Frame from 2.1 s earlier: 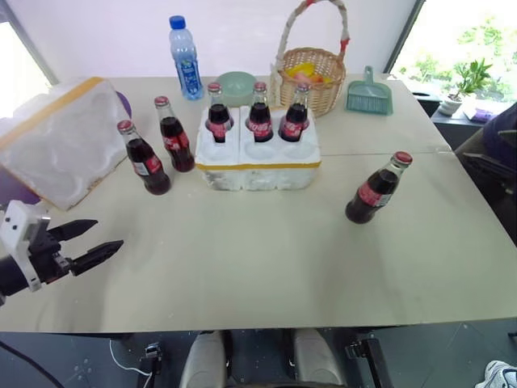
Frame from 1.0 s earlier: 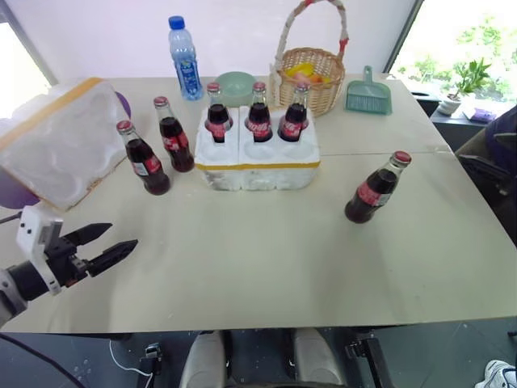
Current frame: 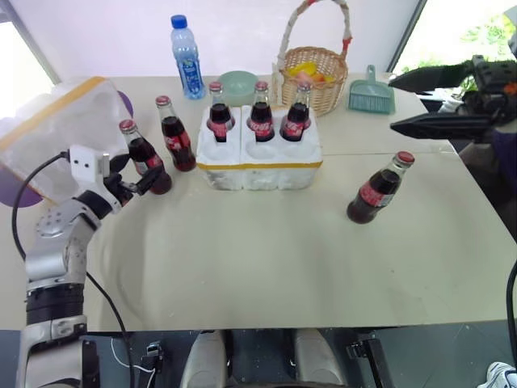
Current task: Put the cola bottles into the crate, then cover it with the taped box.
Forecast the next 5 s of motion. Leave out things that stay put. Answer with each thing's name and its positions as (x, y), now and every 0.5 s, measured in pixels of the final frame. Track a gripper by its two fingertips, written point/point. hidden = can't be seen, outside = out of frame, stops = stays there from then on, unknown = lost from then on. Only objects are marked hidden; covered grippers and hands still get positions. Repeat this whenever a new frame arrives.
glass cola bottle: (146, 160) (156, 177) (185, 177) (261, 107) (267, 121) (268, 133) (268, 140) stops
glass cola bottle: (178, 136) (178, 136) (178, 136) (178, 136) (178, 136) (178, 136) (178, 136) (178, 136) (178, 136) (178, 130) (193, 106)
left gripper: (134, 154)/(163, 167) (154, 167)/(177, 181) (190, 166)/(209, 181) (265, 101)/(285, 112) (258, 118)/(278, 130) (201, 123)/(227, 138) (160, 129)/(190, 144) (168, 128)/(197, 142) (178, 129)/(203, 140) (175, 129)/(197, 140) (196, 108)/(216, 122)
right gripper: (388, 84)/(389, 126) (379, 90)/(380, 132) (375, 92)/(373, 133) (374, 100)/(367, 139) (375, 104)/(365, 143) (375, 104)/(363, 142) (373, 104)/(360, 142) (367, 105)/(356, 143) stops

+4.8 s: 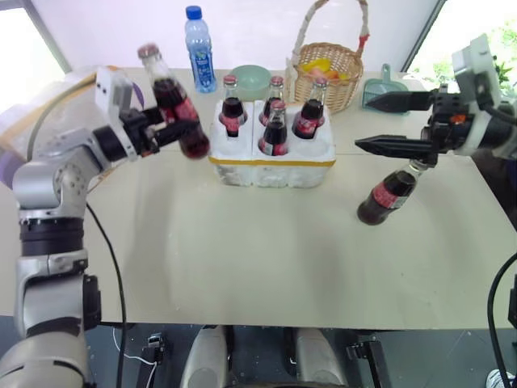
glass cola bottle: (175, 106) (220, 106) (225, 140) stops
glass cola bottle: (380, 191) (380, 191) (380, 191) (380, 191) (380, 191) (380, 191) (380, 191) (370, 175) (338, 141) (311, 118) (306, 141)
left gripper: (179, 109)/(200, 123) (222, 108)/(241, 120) (222, 126)/(246, 147) (188, 65)/(213, 80) (252, 154)/(262, 190) (258, 159)/(272, 192) (263, 163)/(275, 198) (260, 163)/(272, 198) (250, 159)/(264, 193) (243, 156)/(258, 190) (242, 153)/(256, 187)
right gripper: (365, 104)/(355, 143) (367, 111)/(354, 147) (368, 111)/(355, 146) (472, 87)/(445, 124) (454, 196)/(422, 213) (412, 194)/(380, 205) (394, 188)/(365, 195) (374, 171)/(349, 179) (339, 138)/(317, 151) (311, 115)/(292, 131) (310, 134)/(290, 151)

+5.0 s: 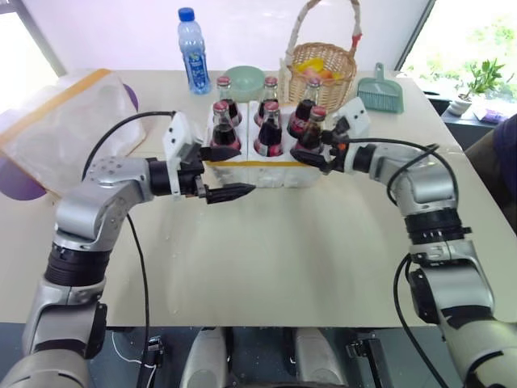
white foam box with yellow tape: (65, 138) (65, 138) (65, 138) (65, 138) (62, 134) (63, 133) (64, 133) (65, 111) (215, 10) (254, 84) (265, 105)
left gripper: (242, 153)/(256, 187) (90, 150)/(109, 187) outside (24, 167)/(40, 185) (23, 170)/(37, 183) (25, 173)/(35, 182) (30, 174)/(41, 186) (27, 156)/(38, 165) (143, 28)/(149, 40) (176, 77)/(180, 87) (185, 99)/(187, 116)
right gripper: (310, 134)/(290, 151) (390, 99)/(376, 136) (385, 112)/(371, 144) (386, 120)/(373, 150) (390, 124)/(374, 153) (388, 125)/(372, 154) (386, 128)/(370, 156) (394, 134)/(378, 162) (409, 138)/(386, 163) (407, 138)/(384, 159) (406, 138)/(382, 160)

